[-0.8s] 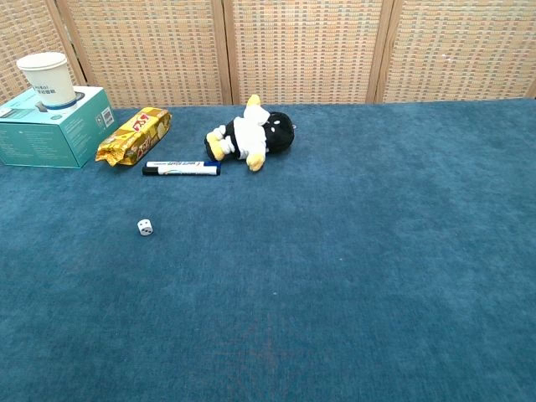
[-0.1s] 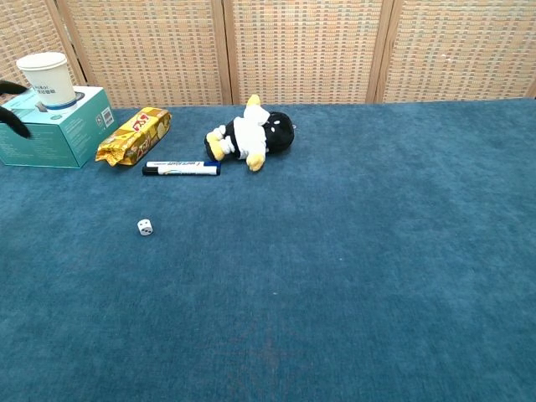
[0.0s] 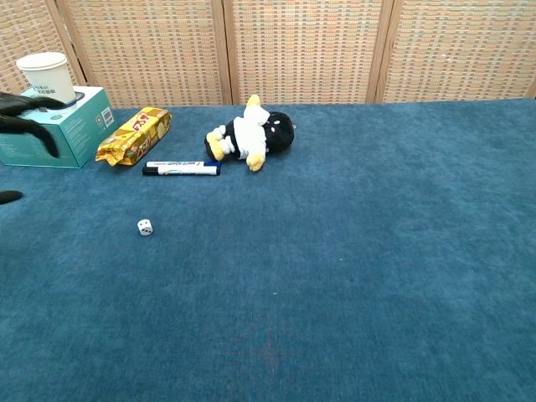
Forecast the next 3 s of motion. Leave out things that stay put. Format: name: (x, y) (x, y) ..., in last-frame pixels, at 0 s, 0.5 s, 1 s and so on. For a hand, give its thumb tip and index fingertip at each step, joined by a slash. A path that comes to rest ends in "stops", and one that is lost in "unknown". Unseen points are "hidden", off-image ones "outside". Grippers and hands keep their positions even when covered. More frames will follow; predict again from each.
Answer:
small white die: (145, 227) (145, 227) (145, 227) (146, 227) (145, 194) (128, 192) (111, 198)
silver and black robot hand: (22, 194)/(57, 156) (81, 214)/(108, 185) (131, 231)/(151, 210) (141, 234)/(151, 219) (143, 202)/(150, 187) (114, 146)/(115, 89) (86, 97)/(80, 0)

